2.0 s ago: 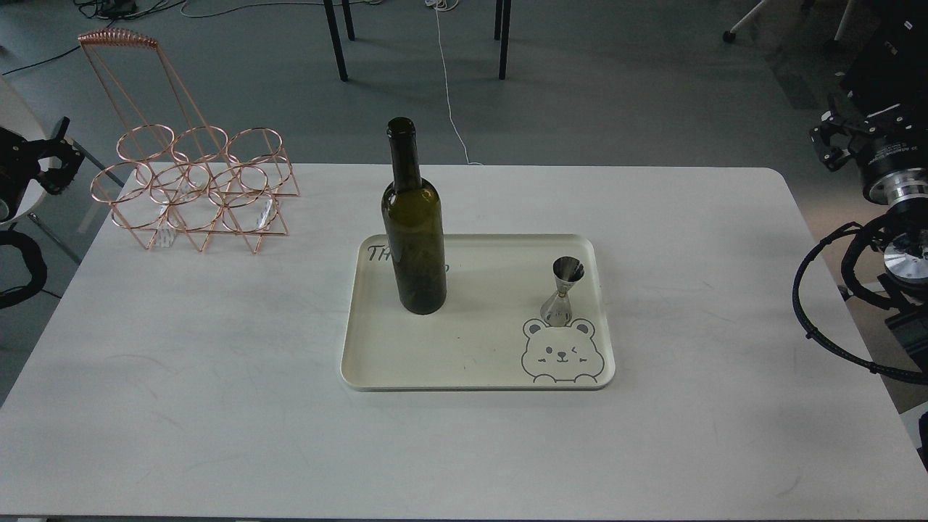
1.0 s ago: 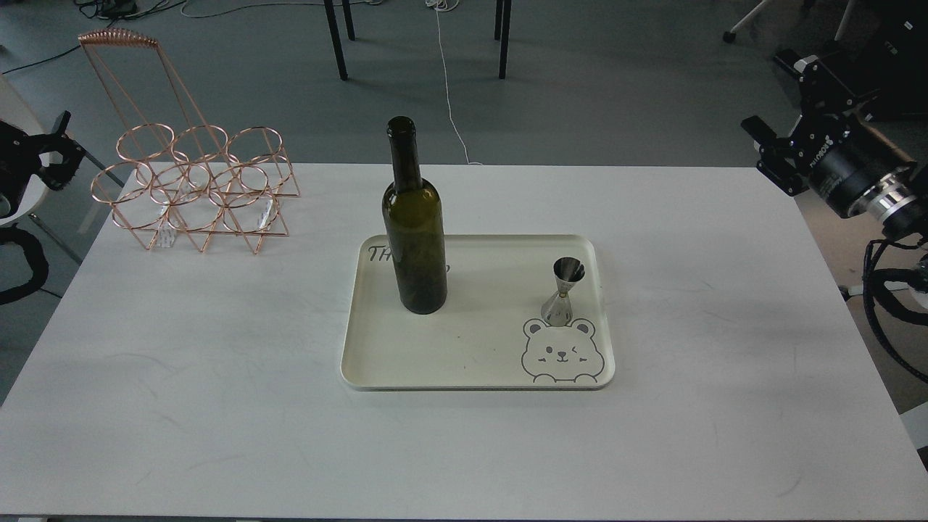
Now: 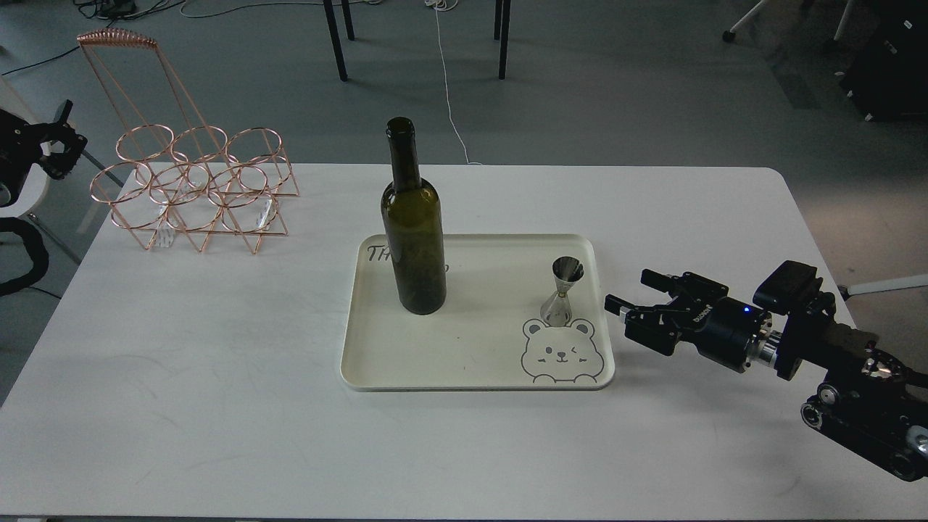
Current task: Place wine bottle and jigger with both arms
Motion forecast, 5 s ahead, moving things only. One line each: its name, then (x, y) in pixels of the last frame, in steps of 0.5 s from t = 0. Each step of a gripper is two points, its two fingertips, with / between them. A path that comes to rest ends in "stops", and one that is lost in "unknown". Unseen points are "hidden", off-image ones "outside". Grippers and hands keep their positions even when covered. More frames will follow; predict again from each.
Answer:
steel jigger: (563, 291) (563, 291) (563, 289) (649, 245) (730, 284) (731, 300) (744, 297) stops
robot's left gripper: outside/(60, 100) outside/(56, 100) outside/(53, 99) outside/(43, 95) outside/(41, 95) outside/(40, 93) outside/(32, 86) outside/(16, 72) (194, 48)/(177, 100) (369, 167)/(319, 134) (437, 161)/(390, 134)
robot's right gripper: (608, 302)/(638, 281) (542, 299)/(562, 279) (544, 284)/(545, 283) (610, 223)/(611, 223) (706, 264)/(709, 263) (704, 285)/(730, 273) (735, 293)/(776, 273) (814, 142)/(857, 152) (856, 16)/(856, 68) outside/(895, 50) outside/(896, 48)

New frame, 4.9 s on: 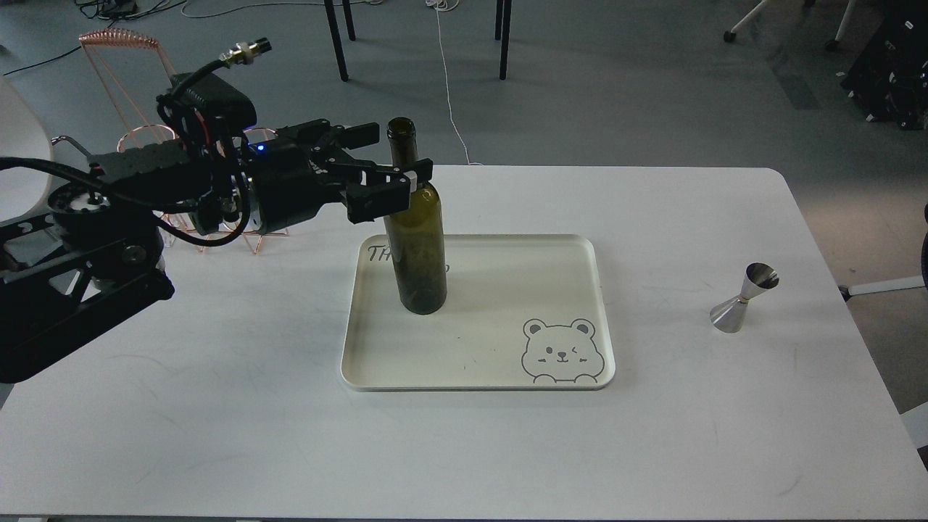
dark green wine bottle: (415, 228) (421, 231) (409, 198) (261, 69) (208, 81) (210, 92) (203, 93) (211, 116) (222, 142) (224, 152) (224, 156)
robot's left gripper: (430, 163)/(382, 133) (444, 159)/(425, 148) (419, 117)/(414, 114) outside outside outside outside (188, 9)/(178, 7) (215, 59)/(189, 53) (223, 60)/(165, 54) outside/(36, 11)
robot's right gripper: outside/(896, 48) outside/(897, 46) outside/(903, 45) outside/(902, 39) outside/(905, 26) outside/(906, 26) outside/(904, 25) outside/(901, 26) outside/(904, 25) outside/(904, 24) outside/(913, 32)

